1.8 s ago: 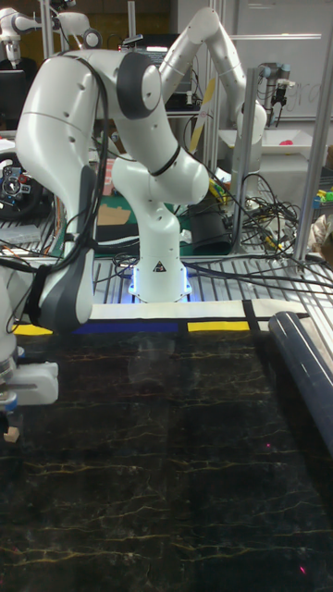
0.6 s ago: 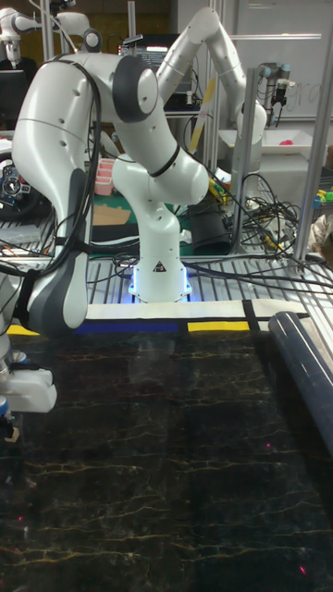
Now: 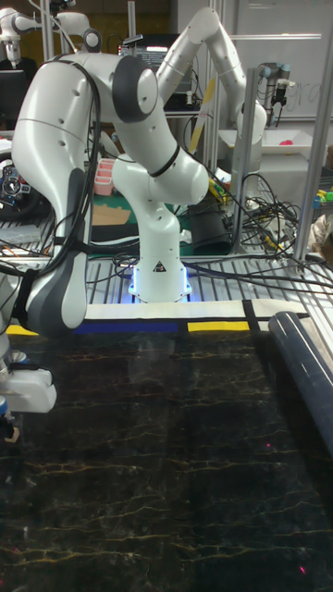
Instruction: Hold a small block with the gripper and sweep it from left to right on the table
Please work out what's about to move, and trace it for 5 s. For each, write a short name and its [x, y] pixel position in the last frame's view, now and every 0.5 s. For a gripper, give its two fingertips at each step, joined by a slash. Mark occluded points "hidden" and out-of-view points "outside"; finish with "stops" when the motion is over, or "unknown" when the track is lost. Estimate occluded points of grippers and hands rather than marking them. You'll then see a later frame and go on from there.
white gripper with black fingers: [6, 436]/[10, 434] [4, 438]/[17, 434] [2, 440]/[24, 433] [0, 441]/[31, 432] [0, 449]/[34, 441] [0, 448]/[35, 439] stops

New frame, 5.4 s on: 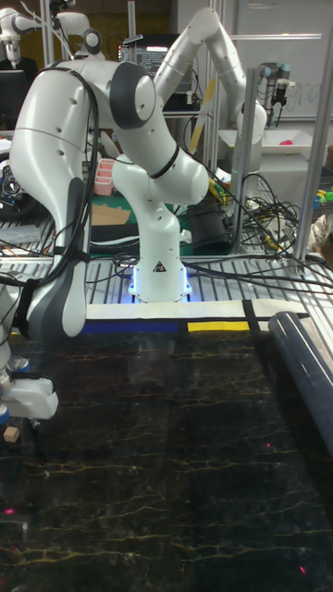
small wooden block: [11, 434] [11, 434] [11, 435] [10, 435] [14, 426] [18, 425] [20, 428] [20, 429] [20, 428] stops
white gripper with black fingers: [0, 448]/[36, 439] [0, 445]/[24, 439] [2, 444]/[21, 440] [4, 444]/[19, 440] [8, 432]/[23, 428] [12, 432]/[27, 427] [13, 435]/[28, 431] [13, 436]/[28, 433] [14, 435]/[29, 431] stops

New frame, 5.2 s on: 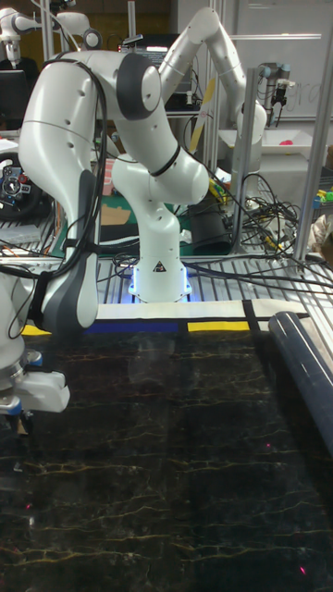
white gripper with black fingers: [16, 434]/[31, 430] [16, 434]/[31, 430] [16, 434]/[31, 430] [14, 434]/[32, 429] [10, 435]/[36, 429] [8, 436]/[39, 428] [6, 435]/[44, 427] [5, 434]/[48, 426] stops

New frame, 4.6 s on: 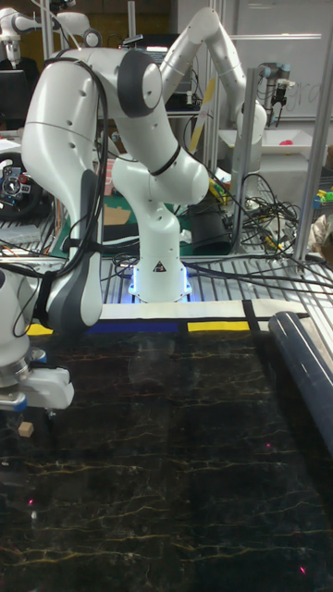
white gripper with black fingers: [5, 435]/[49, 429] [5, 435]/[49, 429] [5, 436]/[50, 429] [5, 436]/[50, 430] [5, 437]/[50, 430] [9, 436]/[44, 431] [14, 435]/[38, 431] [19, 434]/[33, 431] stops

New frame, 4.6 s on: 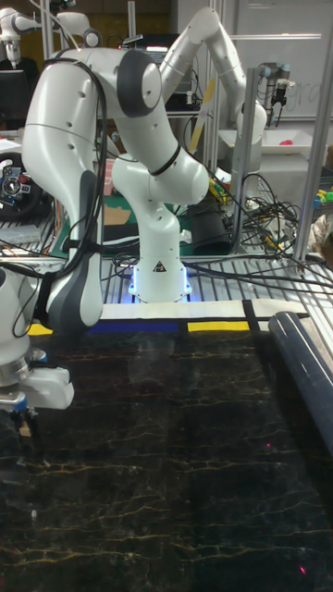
small wooden block: [26, 429] [28, 429] [31, 428] [34, 428] [38, 427] [42, 426] [46, 426] [53, 424] stops
white gripper with black fingers: [19, 433]/[33, 430] [21, 432]/[36, 430] [24, 432]/[38, 430] [27, 432]/[42, 430] [32, 431]/[46, 429] [36, 430]/[50, 428] [39, 429]/[54, 427] [46, 428]/[60, 426] stops

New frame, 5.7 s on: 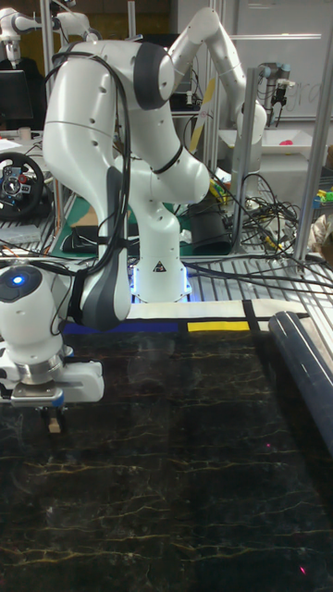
small wooden block: [55, 425] [59, 424] [63, 423] [64, 420] [58, 423] [60, 425] [62, 426] [65, 426] [75, 423] [83, 421] [83, 421]
white gripper with black fingers: [48, 429]/[62, 427] [52, 427]/[67, 426] [56, 426]/[71, 425] [57, 424]/[72, 422] [50, 427]/[65, 426] [52, 428]/[67, 427] [55, 429]/[69, 428] [58, 430]/[73, 428] [68, 426]/[83, 426] [75, 424]/[91, 423] [75, 425]/[91, 423]

